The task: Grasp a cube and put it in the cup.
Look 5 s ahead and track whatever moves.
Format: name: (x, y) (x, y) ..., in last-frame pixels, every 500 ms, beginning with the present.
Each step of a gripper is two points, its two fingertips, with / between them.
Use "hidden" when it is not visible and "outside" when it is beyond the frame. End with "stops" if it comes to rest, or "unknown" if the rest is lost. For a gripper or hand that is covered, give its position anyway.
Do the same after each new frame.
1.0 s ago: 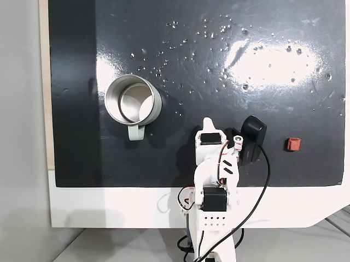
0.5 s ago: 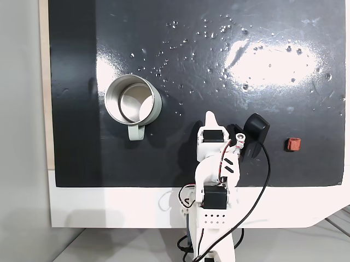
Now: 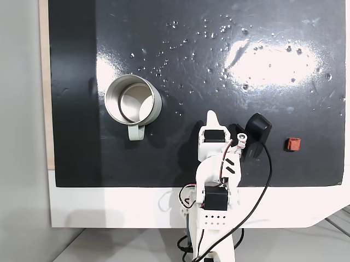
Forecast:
gripper: (213, 114)/(213, 114) (248, 107)/(248, 107) (302, 125)/(302, 125) (310, 145)/(310, 145) (298, 156)/(298, 156) (296, 161)/(310, 159) (294, 154)/(322, 148) (290, 147)/(317, 139) (279, 143)/(303, 133) (280, 149)/(301, 140) (283, 154)/(296, 149)

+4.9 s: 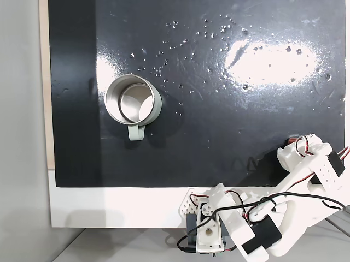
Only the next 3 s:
small red cube: (294, 144) (291, 145) (294, 141) (263, 115) (232, 89) (214, 74) hidden
gripper: (282, 154)/(299, 147) (285, 154)/(288, 153) (290, 147)/(293, 146) (288, 135)/(292, 133) (252, 100)/(255, 96) (195, 75)/(196, 71) (135, 94)/(133, 90)

